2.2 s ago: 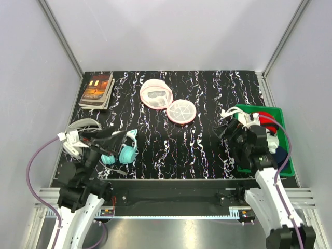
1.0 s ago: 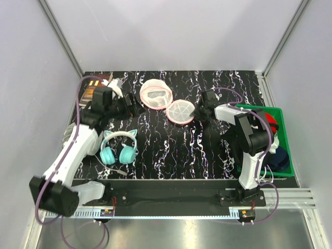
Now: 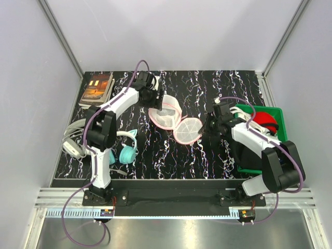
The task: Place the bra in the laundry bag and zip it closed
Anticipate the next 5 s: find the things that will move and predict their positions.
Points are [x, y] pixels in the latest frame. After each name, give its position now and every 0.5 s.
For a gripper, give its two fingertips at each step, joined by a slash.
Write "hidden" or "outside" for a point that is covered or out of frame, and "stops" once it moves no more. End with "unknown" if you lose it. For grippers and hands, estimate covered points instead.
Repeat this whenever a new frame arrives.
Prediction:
white mesh laundry bag with pink trim: [174, 119] [177, 113] [180, 105] [176, 118] [169, 130] [164, 134] stops
black bra: [248, 148] [248, 148] [248, 148] [248, 148] [248, 148] [248, 148] [248, 148] [248, 147] [247, 143] [235, 117] [224, 128]
robot's left gripper: [149, 107]/[161, 109] [150, 106]/[157, 108] [151, 105]/[151, 105] [152, 135]/[152, 135] [143, 139]/[144, 138] [136, 130]/[146, 126] [153, 129]/[162, 129] [154, 127]/[163, 128] [155, 126]/[165, 128] [167, 126]/[175, 126] [164, 124]/[173, 124]
robot's right gripper: [200, 132]/[200, 132] [200, 131]/[200, 131] [209, 115]/[209, 115] [206, 107]/[206, 107] [187, 107]/[196, 107] [215, 108]/[234, 110] [246, 137]/[261, 146] [247, 136]/[254, 142] [258, 132]/[258, 132] [245, 93]/[245, 93] [224, 94]/[224, 94]

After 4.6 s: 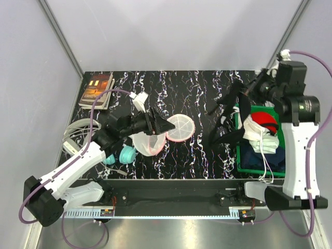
black bra: [232, 114] [223, 130] [218, 144] [219, 153] [220, 160] [220, 164] [219, 169] [219, 169] [220, 168] [220, 164] [213, 153]
robot's left gripper: [167, 126]/[175, 126] [165, 125]/[173, 124] [185, 137]/[193, 135] [199, 135]/[206, 134] [199, 143]/[205, 143] [189, 140]/[197, 142] [187, 163]/[198, 167] [201, 175]/[213, 172] [204, 179]/[216, 172] [208, 168]/[214, 164] [209, 154]/[209, 154]
robot's right gripper: [241, 89]/[241, 89] [224, 100]/[224, 100] [227, 129]/[227, 129] [228, 142]/[228, 142] [226, 153]/[226, 153] [209, 158]/[212, 160] [203, 148]/[215, 155] [218, 134]/[230, 143] stops

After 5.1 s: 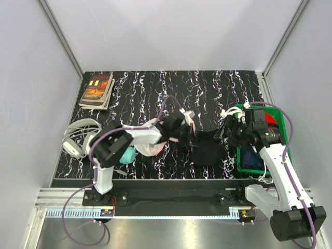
black bra: [209, 149] [198, 150] [197, 148] [196, 149] [195, 151] [195, 153] [195, 155] [194, 156] [186, 152] [177, 144] [174, 136]
robot's left gripper: [199, 145]/[199, 145] [192, 142]/[192, 142] [193, 139]/[193, 139] [193, 137]/[193, 137] [192, 138]/[192, 139] [182, 123]/[185, 131] [192, 137]/[196, 143] [199, 139]/[200, 141] [191, 137]/[191, 137] [177, 128]/[177, 128] [172, 120]/[172, 120]
robot's right gripper: [215, 136]/[229, 142] [203, 131]/[213, 133] [202, 131]/[210, 129] [196, 139]/[198, 136] [195, 142]/[195, 142] [195, 143]/[195, 143] [194, 145]/[194, 145] [192, 146]/[192, 146] [193, 148]/[193, 147] [194, 144]/[197, 141] [195, 144]/[201, 143]

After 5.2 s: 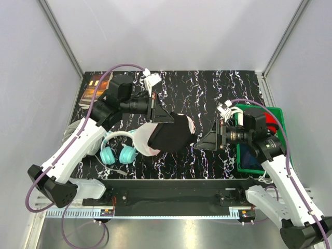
white mesh laundry bag with pink trim: [164, 134] [164, 134] [164, 134] [164, 134] [164, 134] [164, 134] [164, 134] [168, 136] [178, 139] stops
black bra: [173, 133] [178, 139] [185, 145] [185, 146] [184, 145] [181, 138] [185, 135] [191, 132] [187, 133] [177, 137] [176, 139]
robot's left gripper: [174, 120]/[174, 120] [184, 127]/[184, 127] [192, 132]/[192, 132] [194, 134]/[194, 134] [180, 122]/[185, 125] [146, 121]/[157, 122] [150, 132]/[160, 132] [168, 129]/[168, 129] [168, 139]/[168, 139] [169, 135]/[169, 135] [167, 135]/[167, 135]
robot's right gripper: [195, 146]/[200, 145] [192, 148]/[195, 147] [192, 150]/[191, 144] [192, 148]/[191, 146] [190, 148]/[190, 148] [186, 140]/[186, 140] [189, 138]/[189, 138] [196, 137]/[196, 137] [189, 136]/[189, 136] [178, 137]/[178, 137] [180, 140]/[180, 140]

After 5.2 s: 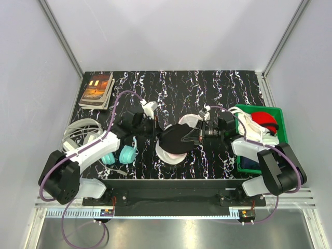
white mesh laundry bag with pink trim: [178, 140] [178, 139] [173, 140] stops
black bra: [177, 139] [183, 139] [180, 143] [177, 142] [174, 141] [169, 140] [168, 141] [168, 141] [168, 141] [168, 141] [166, 143]
robot's left gripper: [166, 135]/[166, 135] [165, 136]/[165, 136] [172, 134]/[172, 134] [151, 141]/[155, 140] [150, 150]/[150, 150] [154, 148]/[154, 148] [145, 147]/[153, 146] [148, 131]/[158, 130] [169, 126]/[179, 127] [185, 129]/[192, 130] [183, 135]/[187, 136]
robot's right gripper: [182, 140]/[182, 140] [188, 140]/[188, 140] [178, 145]/[178, 145] [177, 144]/[177, 144] [177, 142]/[177, 142] [169, 142]/[169, 142] [169, 143]/[170, 143] [168, 138]/[179, 141] [193, 127]/[205, 132] [192, 125]/[199, 128] [197, 129]/[197, 129]

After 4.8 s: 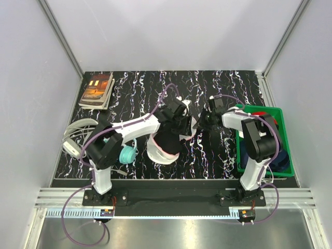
white mesh laundry bag with pink trim: [171, 139] [171, 141] [177, 140] [182, 139] [182, 141] [186, 140] [191, 137] [194, 138] [194, 139] [194, 139] [197, 128]
black bra: [168, 141] [164, 146] [167, 147] [169, 149] [172, 151] [177, 151] [184, 147] [187, 148] [188, 149] [187, 149] [181, 135]
robot's left gripper: [185, 133]/[191, 134] [178, 140]/[180, 140] [174, 142]/[175, 142] [179, 141]/[180, 142] [174, 136]/[184, 138] [178, 141]/[180, 141] [186, 147]/[187, 147] [178, 136]/[189, 137] [168, 143]/[181, 143] [174, 151]/[176, 151] [168, 129]/[168, 129]
robot's right gripper: [195, 128]/[195, 128] [200, 128]/[200, 128] [210, 130]/[210, 130] [211, 126]/[211, 126] [212, 130]/[212, 130] [212, 127]/[212, 127] [214, 128]/[214, 128] [215, 125]/[215, 125] [215, 125]/[215, 125] [215, 125]/[215, 125] [228, 122]/[228, 122]

